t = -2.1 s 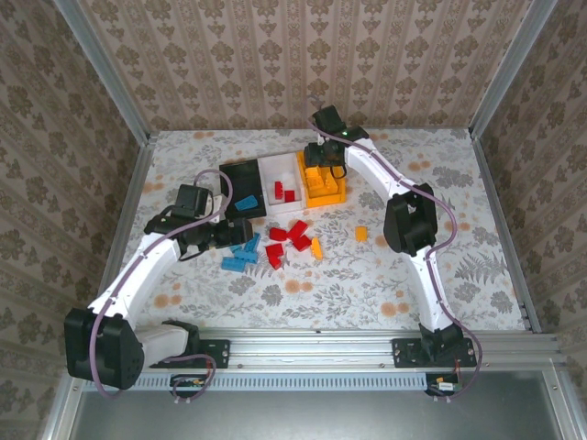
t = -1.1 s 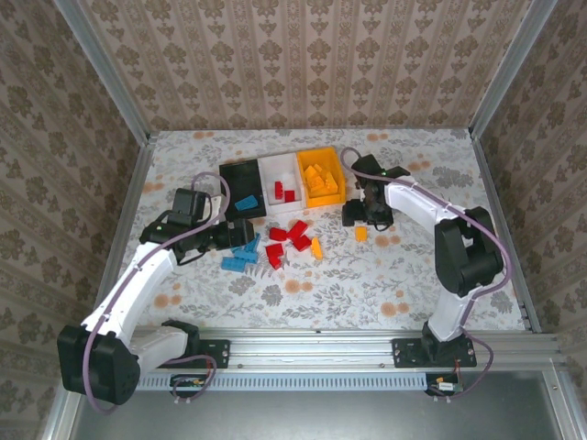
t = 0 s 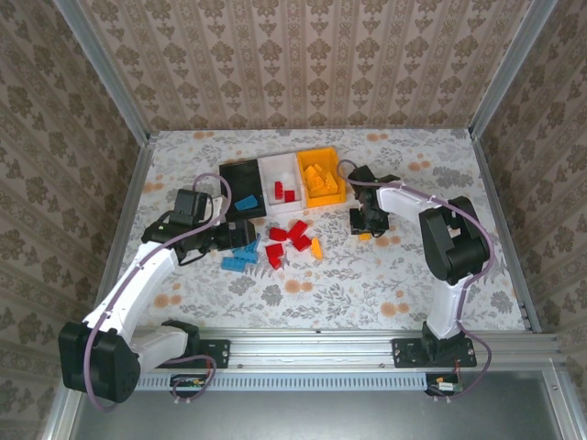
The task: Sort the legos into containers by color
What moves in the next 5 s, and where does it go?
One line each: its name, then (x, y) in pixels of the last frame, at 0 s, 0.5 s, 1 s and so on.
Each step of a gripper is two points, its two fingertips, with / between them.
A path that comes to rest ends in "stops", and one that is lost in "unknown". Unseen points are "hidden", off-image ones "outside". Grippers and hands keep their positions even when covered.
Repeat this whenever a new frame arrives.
small orange lego brick: (365, 233) hidden hidden (317, 181) (317, 181) (317, 181) (317, 181) (317, 181) (317, 181) hidden hidden
robot's left gripper: (225, 240)/(252, 234) (225, 239)/(253, 233) (225, 242)/(253, 236) (224, 245)/(252, 238) (224, 245)/(252, 239) (235, 256)/(264, 253) (250, 253)/(280, 252) stops
robot's right gripper: (359, 232)/(368, 232) (349, 192)/(359, 193) (315, 161)/(325, 160) (305, 168)/(321, 166) (305, 166)/(325, 163) (320, 179)/(344, 178) (327, 232)/(354, 229) (314, 240)/(343, 236) (312, 238)/(342, 234) (308, 244)/(331, 240) (314, 249)/(326, 247)

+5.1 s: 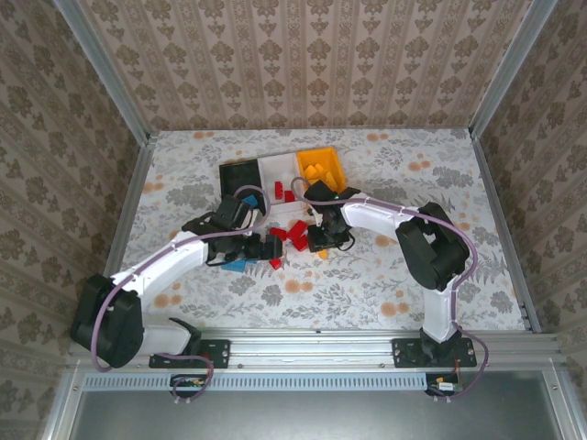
long orange lego brick: (321, 248) (328, 235) hidden hidden (317, 172) stops
robot's left gripper: (249, 253)/(278, 251) (247, 251)/(276, 250) (239, 251)/(268, 250) (220, 257)/(249, 251) (216, 266)/(246, 259) (217, 269)/(249, 266) (221, 268)/(248, 269) (222, 268)/(249, 270) (226, 267)/(245, 269) (226, 261)/(246, 260) (223, 217)/(244, 215)
robot's right gripper: (315, 249)/(325, 247) (323, 235)/(328, 234) (323, 165)/(328, 164) (312, 165)/(326, 163) (314, 159)/(334, 157) (334, 203)/(359, 201) (333, 207)/(357, 205) stops

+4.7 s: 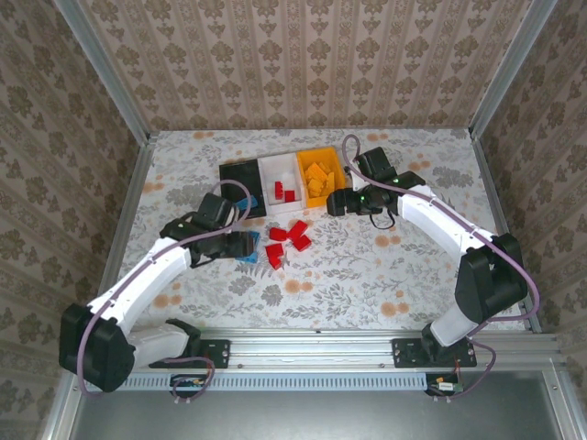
robot's left gripper: (227, 247)/(247, 246) (221, 193)/(242, 191) (226, 181)/(245, 181) (227, 184)/(251, 184) (215, 181)/(246, 180) (219, 222)/(250, 223) (232, 249)/(261, 249) (232, 253)/(260, 254) (234, 260)/(259, 263) (236, 257)/(255, 260) (233, 240)/(253, 242)

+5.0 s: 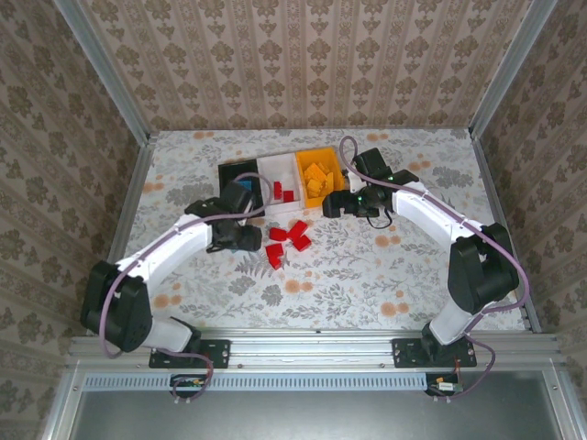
robot's left gripper: (233, 241)/(253, 243) (224, 183)/(243, 183) (229, 184)/(249, 183) (226, 186)/(252, 185) (214, 215)/(242, 215) (219, 248)/(242, 243) (220, 248)/(241, 240) (226, 245)/(238, 241) (226, 244)/(236, 240) (223, 195)/(233, 191) (229, 175)/(239, 173)

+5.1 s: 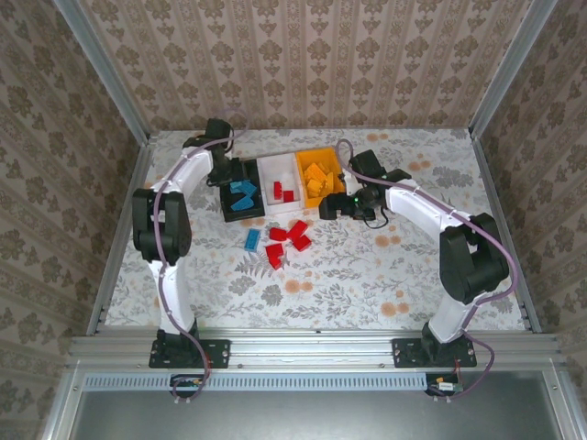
long blue lego brick: (252, 240) (252, 240) (252, 240) (252, 240) (252, 240) (249, 238) hidden hidden (237, 193) stops
robot's left gripper: (229, 181)/(241, 178) (224, 182)/(245, 178) (228, 205)/(255, 207) (233, 237)/(259, 242) (241, 241)/(259, 244) (245, 241)/(254, 242) (232, 219)/(242, 219) (221, 192)/(232, 191) (231, 188)/(242, 188) (232, 195)/(243, 194) (230, 193)/(247, 192)

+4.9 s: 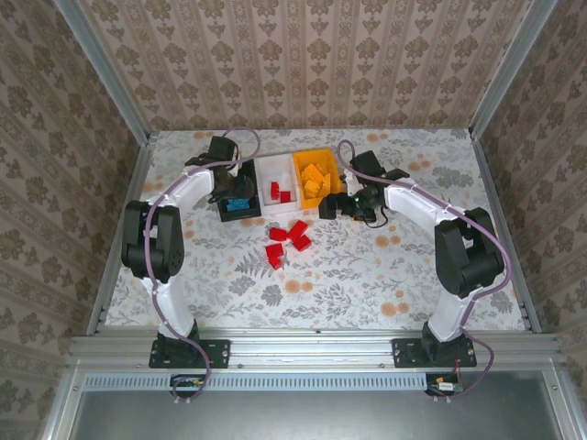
red lego brick: (302, 243) (302, 243) (302, 243) (302, 243) (302, 243) (302, 243) (303, 242) hidden hidden (282, 193) (282, 193)
robot's left gripper: (231, 193)/(247, 192) (222, 180)/(243, 178) (218, 201)/(248, 201) (216, 218)/(245, 218) (213, 218)/(242, 215) (211, 217)/(240, 214) (211, 217)/(239, 214) (211, 217)/(240, 214) (212, 219)/(240, 216) (215, 221)/(243, 218) (216, 222)/(244, 219)
robot's right gripper: (324, 215)/(351, 218) (323, 215)/(351, 218) (308, 214)/(336, 217) (301, 223)/(330, 222) (290, 242)/(315, 235) (291, 244)/(312, 235) (297, 247)/(312, 240) (301, 240)/(313, 234) (281, 181)/(294, 177) (270, 186)/(290, 180) (269, 187)/(291, 180)

